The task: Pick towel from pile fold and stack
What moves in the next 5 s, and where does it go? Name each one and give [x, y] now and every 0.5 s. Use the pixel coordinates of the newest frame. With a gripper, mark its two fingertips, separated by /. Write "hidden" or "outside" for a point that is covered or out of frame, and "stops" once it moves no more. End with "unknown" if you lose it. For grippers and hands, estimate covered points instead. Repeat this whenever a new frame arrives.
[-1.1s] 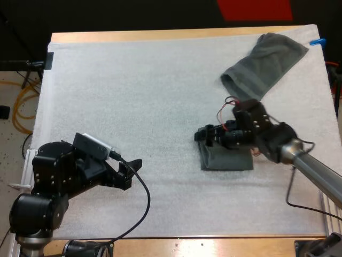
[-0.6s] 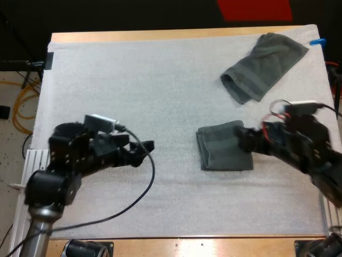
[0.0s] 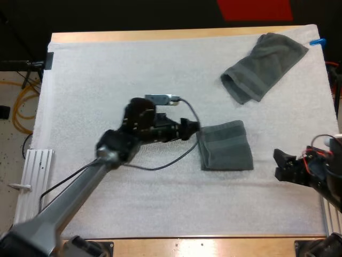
folded dark gray towel: [224, 147] [224, 147] [226, 146] [209, 144] [152, 141] [100, 143] [87, 144] stops
robot's left gripper: [184, 126]/[204, 123] [200, 151]/[218, 142] [216, 153]/[235, 143] [217, 152]/[218, 152] [138, 138]/[139, 138] [83, 139]/[84, 139] [60, 139]/[83, 140] [40, 117]/[67, 115] [53, 113]/[81, 110] [71, 118]/[100, 119] [64, 125]/[95, 127]
robot's right gripper: [274, 154]/[305, 143] [277, 155]/[309, 145] [277, 155]/[309, 145] [277, 155]/[309, 145] [277, 153]/[308, 143] [277, 152]/[308, 142] [277, 152]/[308, 142] [277, 152]/[308, 142] [274, 153]/[305, 142] [257, 141]/[284, 127] [296, 138]/[326, 129]

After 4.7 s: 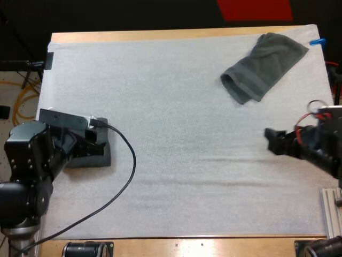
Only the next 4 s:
robot's left gripper: [68, 120]/[97, 121] [62, 128]/[93, 130] [53, 156]/[87, 163] [47, 200]/[81, 206] [61, 212]/[91, 216] [69, 186]/[98, 190] [72, 185]/[101, 188] stops
robot's right gripper: [266, 135]/[294, 124] [307, 146]/[340, 137] [328, 176]/outside [329, 198]/outside [325, 198]/outside [323, 191]/outside [312, 190]/outside stops

